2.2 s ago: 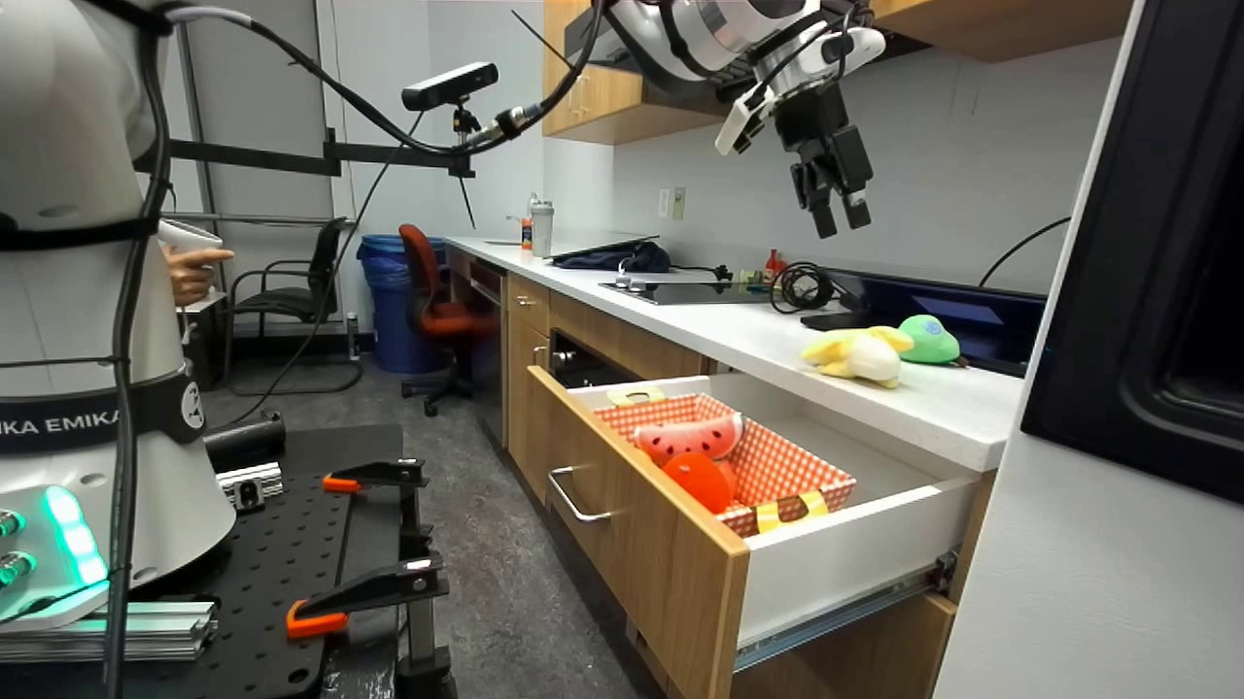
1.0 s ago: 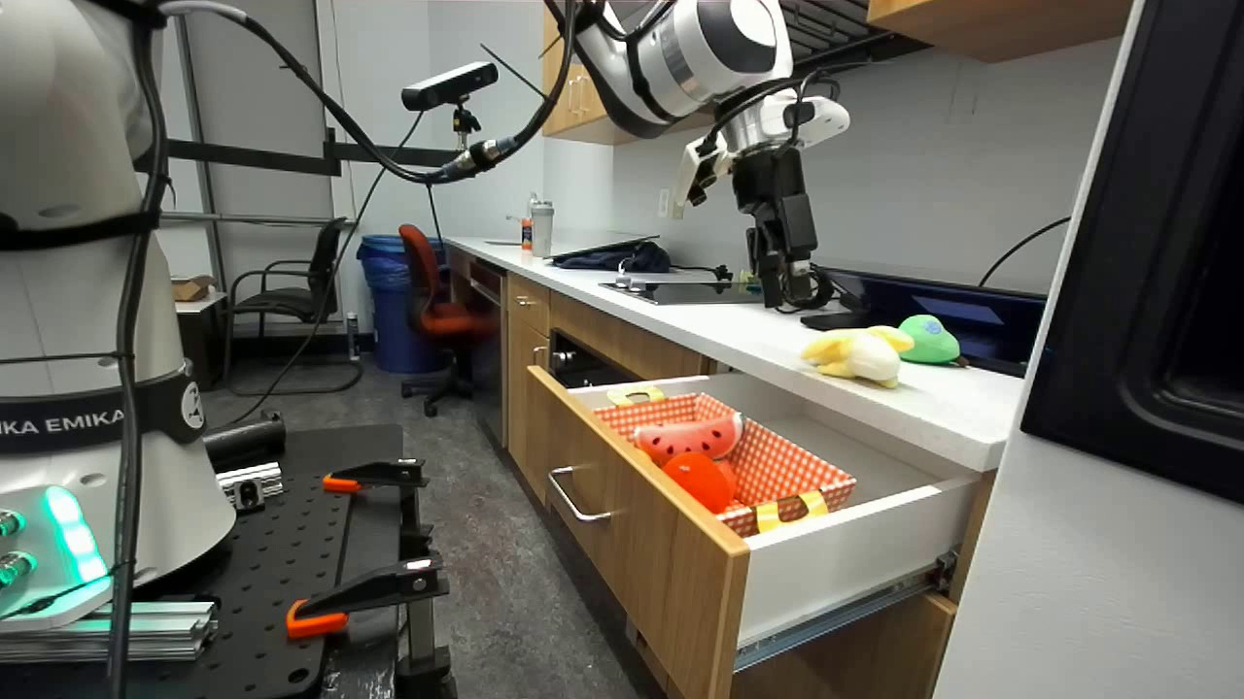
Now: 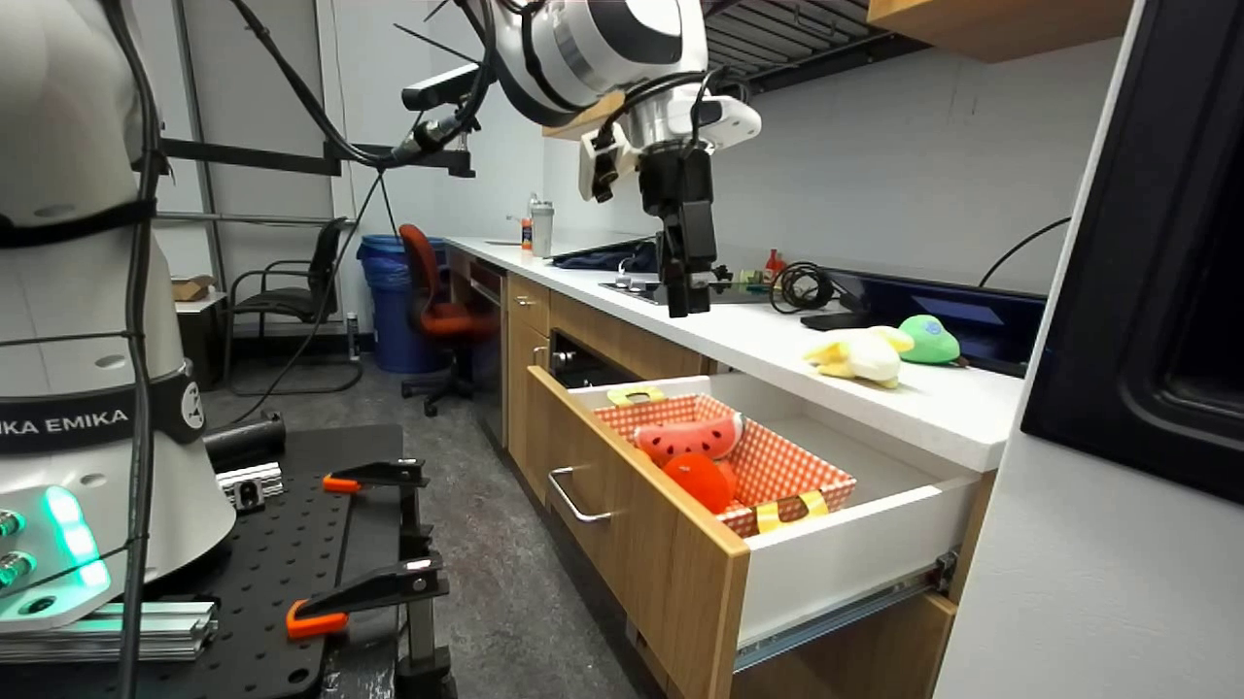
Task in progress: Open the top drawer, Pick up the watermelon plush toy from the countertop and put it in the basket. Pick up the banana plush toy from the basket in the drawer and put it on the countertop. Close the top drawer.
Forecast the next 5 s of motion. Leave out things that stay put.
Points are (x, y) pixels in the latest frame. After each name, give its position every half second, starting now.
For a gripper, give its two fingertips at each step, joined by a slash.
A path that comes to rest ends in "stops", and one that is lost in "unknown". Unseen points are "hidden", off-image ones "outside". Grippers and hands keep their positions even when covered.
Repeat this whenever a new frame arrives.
wooden drawer with metal handle: (715, 516) (715, 516) (715, 516) (715, 516) (715, 516) (715, 516) (715, 516) (717, 516) (725, 512) (746, 502) (764, 493)
red checkered basket: (723, 464) (723, 464) (723, 464) (723, 464) (723, 464) (723, 464) (723, 464) (725, 463) (739, 460) (777, 453) (811, 447)
watermelon slice plush toy: (690, 439) (690, 439) (690, 439) (690, 439) (690, 439) (690, 439) (690, 439) (691, 438) (703, 435) (738, 430) (768, 425)
round orange-red plush toy: (698, 483) (698, 483) (698, 483) (698, 483) (698, 483) (698, 483) (698, 483) (699, 483) (711, 479) (747, 471) (777, 464)
gripper: (700, 313)/(680, 317) (652, 339)/(635, 337) (603, 372)/(597, 367) (563, 381)/(563, 381) (566, 392)/(566, 392) (565, 416)/(565, 416) (556, 422)/(556, 422) (579, 426)/(579, 426) (595, 432)/(595, 432) (667, 410)/(667, 410) (717, 393)/(717, 393)

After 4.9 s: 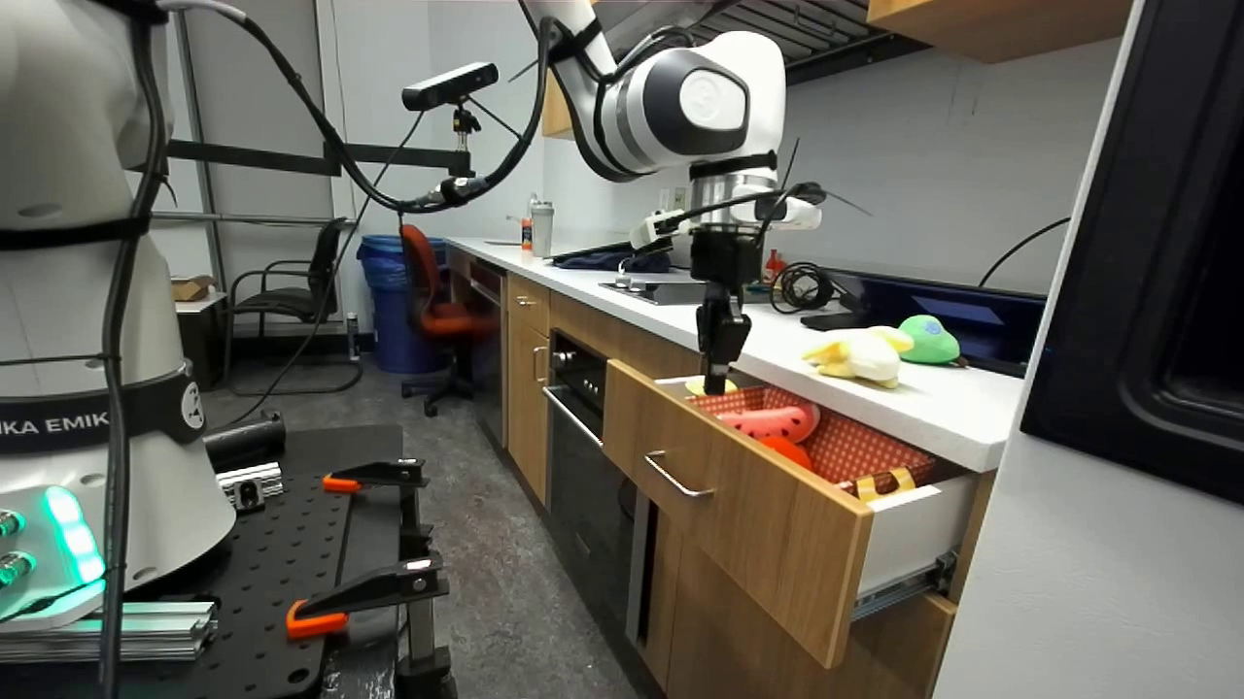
wooden drawer with metal handle: (764, 493) (764, 493) (764, 493) (764, 493) (764, 493) (768, 492) (781, 489) (793, 485) (808, 481) (826, 477) (832, 476)
red checkered basket: (811, 447) (811, 447) (811, 447) (811, 447) (811, 447) (816, 445) (834, 442) (851, 438) hidden hidden hidden
watermelon slice plush toy: (768, 425) (768, 425) (768, 425) (768, 425) (768, 425) (773, 424) (790, 422) (807, 419) hidden hidden hidden
gripper: (714, 394)/(714, 394) (716, 387)/(716, 386) (698, 384)/(697, 384) (672, 393)/(672, 393) (660, 412)/(660, 411) (670, 429)/(670, 429) (697, 436)/(697, 436) (736, 433)/(736, 433) (774, 428)/(774, 428) (787, 425)/(786, 424) (767, 407)/(766, 407)

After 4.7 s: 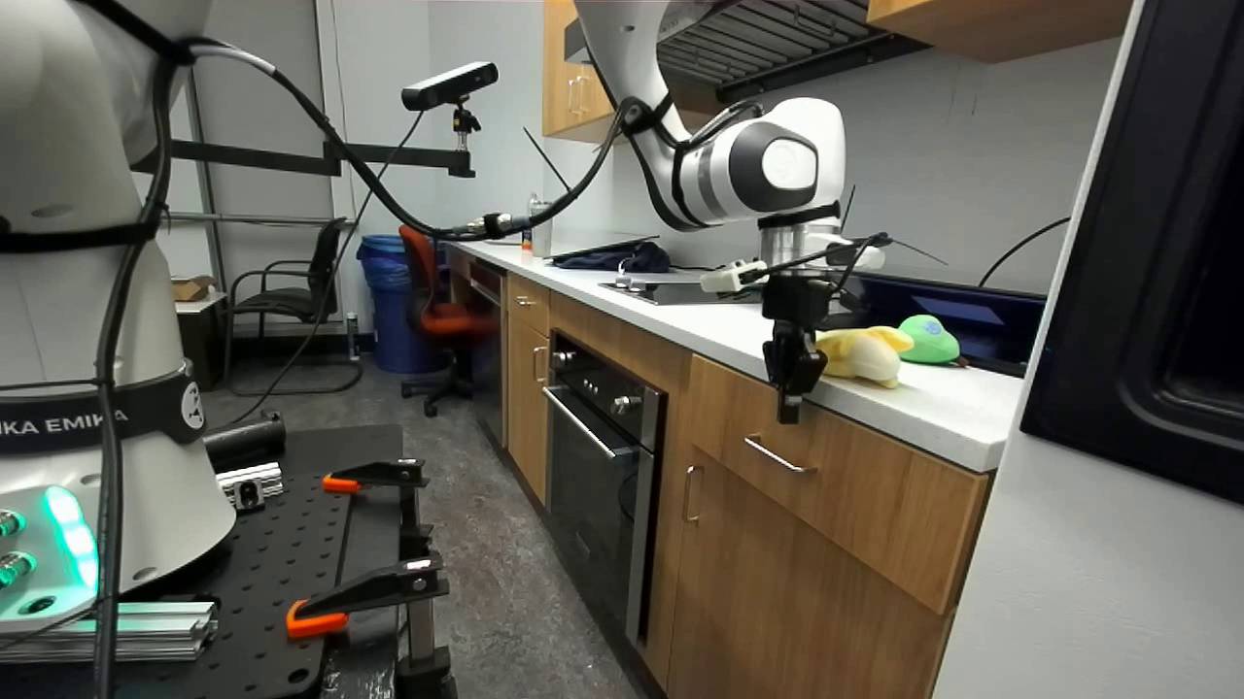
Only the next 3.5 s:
gripper: (788, 422)/(788, 422) (751, 388)/(751, 388) (710, 321)/(710, 321) (671, 278)/(671, 278) (654, 255)/(647, 257) (638, 227)/(618, 236) (621, 208)/(600, 223) (615, 205)/(596, 221)

